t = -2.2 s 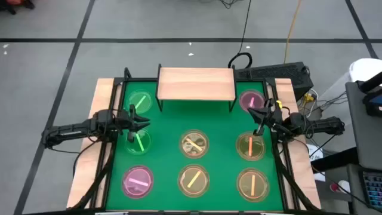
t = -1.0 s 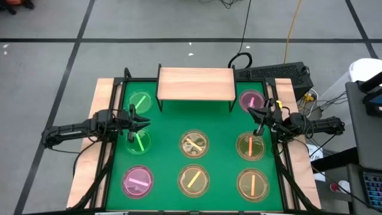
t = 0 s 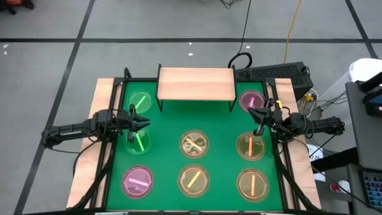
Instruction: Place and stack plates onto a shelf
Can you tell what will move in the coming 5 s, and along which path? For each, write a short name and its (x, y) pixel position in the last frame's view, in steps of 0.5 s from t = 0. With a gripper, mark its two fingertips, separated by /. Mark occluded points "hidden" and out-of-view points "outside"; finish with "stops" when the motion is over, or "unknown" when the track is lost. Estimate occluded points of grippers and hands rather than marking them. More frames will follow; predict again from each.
pink translucent plate: (252, 101) (252, 101) (252, 101) (252, 101) (252, 101) (252, 101) (254, 100) (254, 90) (234, 81) (219, 81) (217, 83)
robot's right gripper: (247, 110)/(247, 110) (249, 108)/(249, 108) (235, 116)/(235, 115) (235, 113)/(236, 112) (240, 116)/(244, 112) (247, 111)/(251, 108) (248, 111)/(248, 111) (247, 103)/(247, 103) (224, 85)/(224, 85) (211, 92)/(211, 92) (207, 93)/(207, 93)

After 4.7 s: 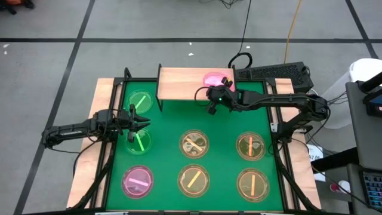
green translucent plate: (139, 102) (139, 102) (139, 102) (139, 102) (139, 102) (139, 102) (139, 102) (139, 101) (137, 100) (131, 93) (153, 84)
robot's left gripper: (150, 121)/(150, 124) (150, 121)/(150, 124) (150, 121)/(150, 124) (150, 119)/(150, 122) (147, 113)/(149, 116) (148, 112)/(150, 114) (145, 111)/(147, 113) (143, 111)/(145, 113) (140, 110)/(142, 112) (143, 108)/(143, 108) (150, 85)/(150, 85)
robot's right gripper: (208, 91)/(208, 91) (207, 93)/(207, 93) (205, 98)/(207, 94) (206, 116)/(208, 110) (210, 121)/(211, 115) (215, 119)/(216, 113) stops

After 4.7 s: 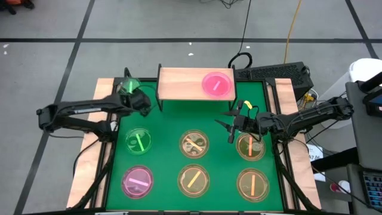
green translucent plate: (129, 88) (169, 81) (204, 76) (217, 83) stops
robot's left gripper: (138, 98)/(138, 98) (167, 83)/(167, 83) (202, 90)/(202, 90) (211, 95)/(211, 96) (206, 86)/(206, 89) (181, 92)/(182, 95) (172, 107)/(173, 111) (173, 113)/(173, 117) stops
robot's right gripper: (214, 120)/(216, 114) (221, 112)/(224, 107) (235, 111)/(238, 105) (239, 113)/(241, 107) (237, 114)/(240, 109) (231, 119)/(234, 113) (222, 132)/(223, 127) (228, 147)/(229, 142) (235, 152)/(237, 148) (238, 155)/(240, 150) (242, 152)/(242, 151)

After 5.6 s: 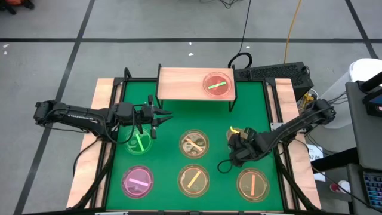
orange translucent plate: (239, 140) (236, 140) (236, 140) (237, 139) (232, 135) (221, 130) (219, 94) (218, 81) stops
robot's right gripper: (236, 146)/(236, 146) (230, 140)/(230, 140) (233, 158)/(234, 152) (235, 155)/(235, 152) (232, 153)/(232, 153) (223, 142)/(223, 142) (214, 107)/(214, 107) (216, 92)/(216, 92) (213, 94)/(213, 92) (212, 98)/(214, 93) (209, 118)/(210, 113)

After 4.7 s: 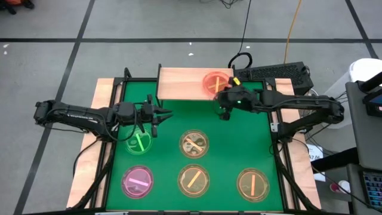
orange translucent plate: (194, 144) (194, 144) (194, 144) (194, 144) (194, 144) (194, 144) (194, 144) (196, 143) (195, 137) (199, 121) (205, 87)
robot's left gripper: (172, 112)/(173, 115) (161, 122)/(162, 125) (151, 140)/(152, 143) (150, 147)/(151, 149) (175, 150)/(174, 153) (182, 148)/(181, 151) (182, 150)/(181, 153) (185, 149)/(184, 152) (186, 147)/(186, 148) (191, 132)/(191, 132) (197, 99)/(197, 100)
robot's right gripper: (214, 99)/(216, 94) (212, 127)/(212, 121) (216, 131)/(216, 125) (217, 132)/(217, 127) (217, 132)/(218, 126) (217, 131)/(218, 125) (217, 130)/(218, 124) (217, 130)/(218, 124) (217, 130)/(218, 124) (219, 130)/(220, 124) (226, 129)/(227, 123)

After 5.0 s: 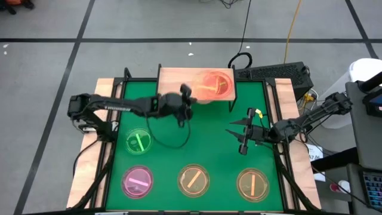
orange translucent plate: (205, 87) (215, 83) (219, 82) stops
robot's left gripper: (197, 99)/(197, 100) (210, 91)/(210, 91) (210, 90)/(210, 92) (209, 85)/(208, 88) (194, 95)/(194, 98) (176, 118)/(177, 121) (170, 125)/(170, 128) (169, 129)/(169, 132) stops
robot's right gripper: (226, 129)/(227, 123) (226, 128)/(227, 122) (226, 129)/(227, 123) (226, 129)/(227, 123) (225, 129)/(227, 124) (224, 125)/(226, 119) (215, 134)/(216, 129) (214, 160)/(214, 155) (207, 172)/(206, 168) stops

